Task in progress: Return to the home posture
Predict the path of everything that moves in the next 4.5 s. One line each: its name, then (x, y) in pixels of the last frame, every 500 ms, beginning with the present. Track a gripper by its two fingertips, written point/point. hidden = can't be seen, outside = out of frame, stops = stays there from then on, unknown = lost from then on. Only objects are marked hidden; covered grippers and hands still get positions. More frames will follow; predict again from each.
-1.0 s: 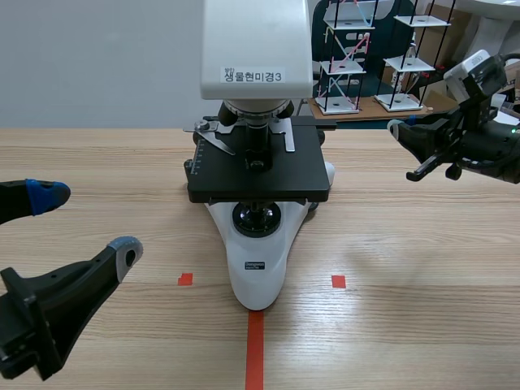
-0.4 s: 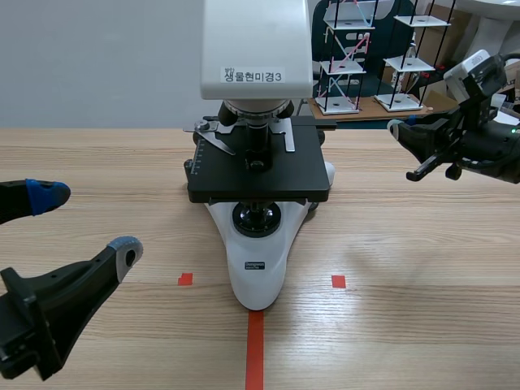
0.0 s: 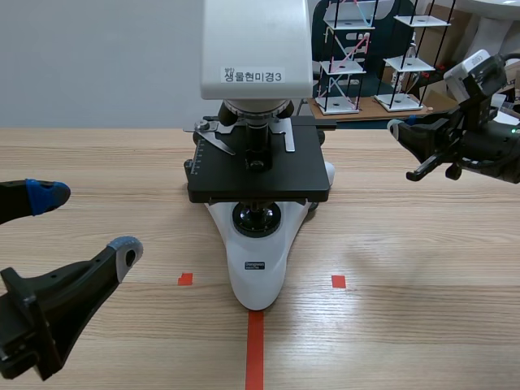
robot's right gripper: (397, 124)/(397, 124) (402, 118)/(412, 112) (416, 155)/(465, 130) (382, 189)/(448, 152) (367, 275)/(439, 223) (371, 286)/(444, 227) stops

